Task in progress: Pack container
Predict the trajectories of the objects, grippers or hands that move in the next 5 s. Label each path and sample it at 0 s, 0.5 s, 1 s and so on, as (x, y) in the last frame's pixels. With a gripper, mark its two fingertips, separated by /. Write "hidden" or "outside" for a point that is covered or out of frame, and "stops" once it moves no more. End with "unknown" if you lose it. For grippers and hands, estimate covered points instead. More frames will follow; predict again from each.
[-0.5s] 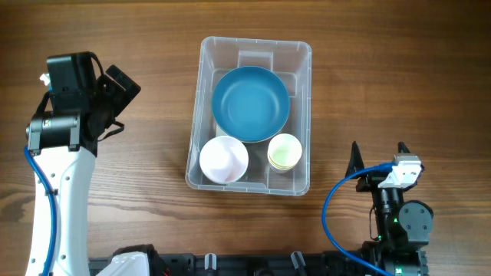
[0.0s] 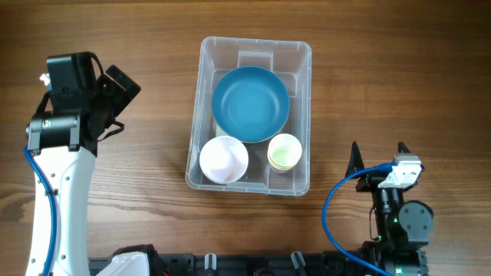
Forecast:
robot's left gripper: (98, 113)/(126, 82) (98, 113)/(126, 82) (83, 114)/(114, 81) (52, 204)/(85, 174) (72, 171)/(100, 147) (102, 150)/(128, 134) (109, 149)/(135, 136) (119, 153)/(147, 140) (116, 151)/(152, 143) stops

